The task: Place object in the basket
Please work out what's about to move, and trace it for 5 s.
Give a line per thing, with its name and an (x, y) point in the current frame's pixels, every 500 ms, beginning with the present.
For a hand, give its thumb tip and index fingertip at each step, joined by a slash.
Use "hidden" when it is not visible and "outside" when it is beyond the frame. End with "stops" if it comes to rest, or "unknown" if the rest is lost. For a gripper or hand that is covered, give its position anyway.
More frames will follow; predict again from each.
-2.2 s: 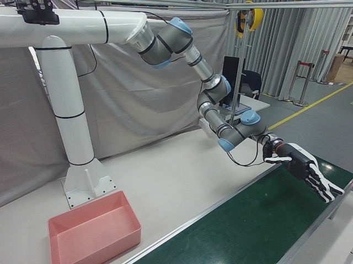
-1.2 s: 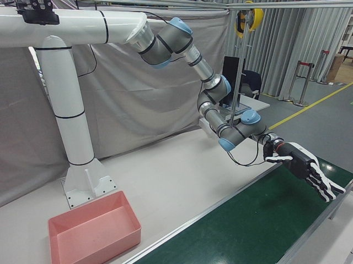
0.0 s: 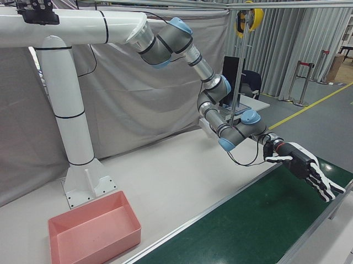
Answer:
yellow-capped drink bottle: hidden hidden hidden hidden hidden hidden (146, 263) (157, 261) (169, 258) (179, 253) (188, 248)
five-fingered robot hand: (266, 160)/(345, 192) (265, 160)/(345, 192) (265, 160)/(345, 193) (265, 160)/(344, 193) (265, 160)/(344, 193) (265, 160)/(344, 193) (264, 160)/(344, 194) (250, 172)/(331, 216) (236, 183)/(318, 239) (224, 191)/(302, 252) (212, 198)/(284, 261)

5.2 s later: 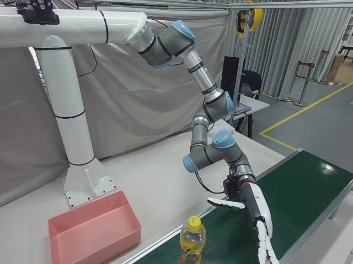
yellow-capped drink bottle: (192, 246) (200, 240) (205, 239) (209, 240) (206, 234) (189, 226) (143, 216) (105, 208) (93, 205) (93, 213) (99, 226)
five-fingered robot hand: (208, 200)/(277, 263) (199, 205)/(259, 263) (191, 214)/(236, 263) (184, 224)/(212, 263) (185, 226)/(200, 249) (173, 221)/(177, 235) (131, 206)/(130, 227) (97, 193)/(91, 220) (85, 190)/(78, 215) (85, 182)/(69, 215) (91, 173)/(63, 218)

